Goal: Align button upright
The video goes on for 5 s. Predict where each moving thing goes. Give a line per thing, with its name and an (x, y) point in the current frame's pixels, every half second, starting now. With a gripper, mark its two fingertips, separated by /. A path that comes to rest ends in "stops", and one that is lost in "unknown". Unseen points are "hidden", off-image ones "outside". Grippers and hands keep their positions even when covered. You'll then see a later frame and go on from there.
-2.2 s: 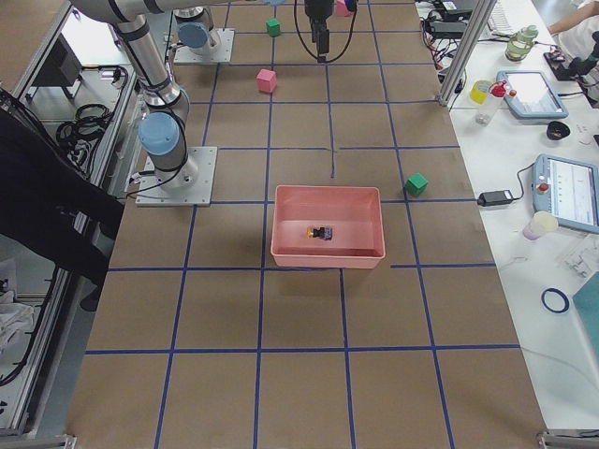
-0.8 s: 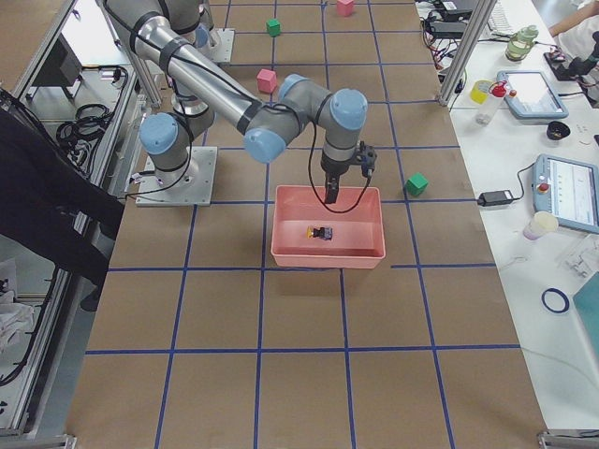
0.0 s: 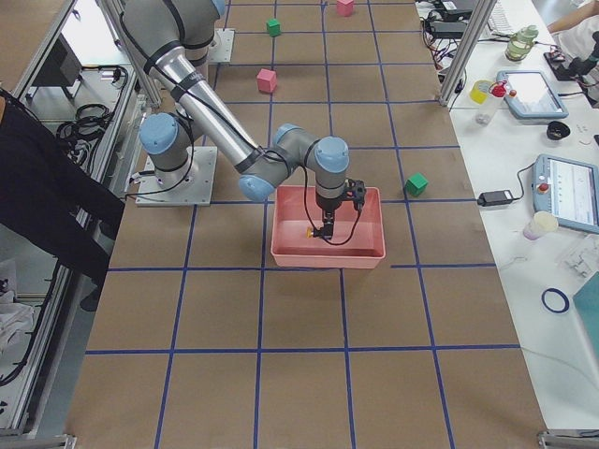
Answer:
yellow-capped black push button: (320, 233) (320, 233) (320, 233) (320, 233) (321, 232) (321, 230) (322, 228) (327, 209) (338, 168) (349, 127) (345, 104)
robot's right gripper: (328, 211)/(327, 235) (326, 212)/(326, 236) (324, 212)/(325, 236) (322, 213)/(323, 236) (323, 215)/(324, 238) (322, 216)/(323, 239) (322, 224)/(322, 235) (327, 222)/(328, 234) (346, 198)/(348, 210) (358, 135)/(360, 145) (341, 87)/(343, 95)

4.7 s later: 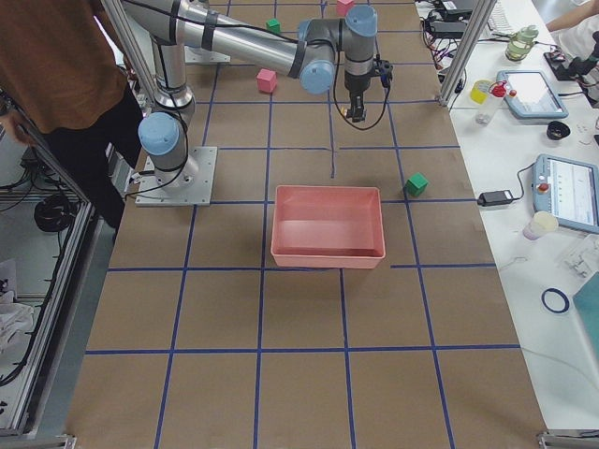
yellow-capped black push button: (353, 113) (341, 100) (329, 87) (329, 92) (328, 97) stops
robot's left gripper: outside outside outside outside outside outside outside (322, 1)/(322, 11) (325, 29)/(327, 40) (328, 53)/(330, 64) (326, 71)/(330, 82)
robot's right gripper: (354, 113)/(356, 123) (336, 83)/(338, 91) (330, 86)/(334, 93) (329, 91)/(333, 98) (326, 90)/(332, 99) (329, 76)/(338, 90) (333, 65)/(341, 81) (333, 47)/(340, 64) (340, 52)/(345, 71) stops

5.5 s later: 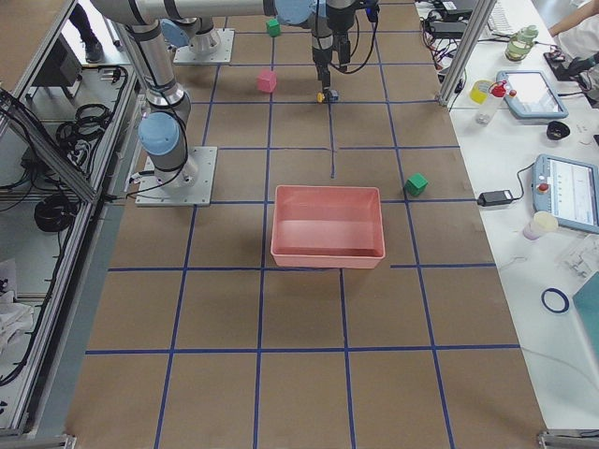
yellow-capped black push button: (328, 97) (327, 97) (327, 96) (324, 96) (321, 95) (324, 87) (328, 78) (324, 80) (320, 83) (316, 86) (315, 88)
robot's left gripper: (323, 81)/(327, 92) (322, 87)/(327, 99) (322, 92)/(326, 102) (321, 98)/(324, 103) (317, 97)/(322, 101) (320, 93)/(328, 94) (326, 83)/(335, 84) (319, 82)/(328, 82) (314, 84)/(323, 85) stops

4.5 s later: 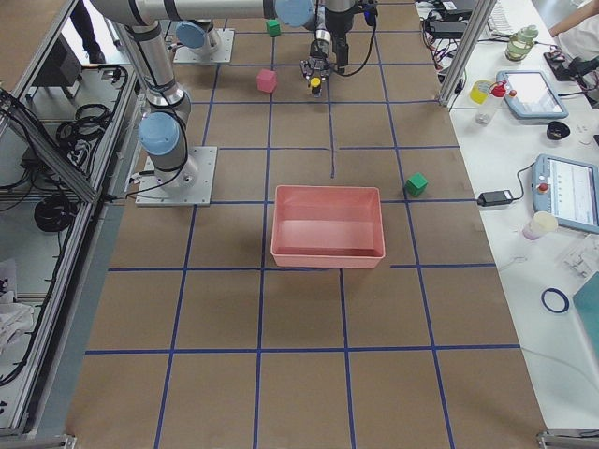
robot's left gripper: (311, 86)/(321, 87) (312, 89)/(321, 90) (311, 91)/(320, 92) (308, 90)/(323, 92) (314, 81)/(332, 84) (329, 59)/(352, 60) (341, 37)/(361, 35) (340, 7)/(349, 14) outside outside outside

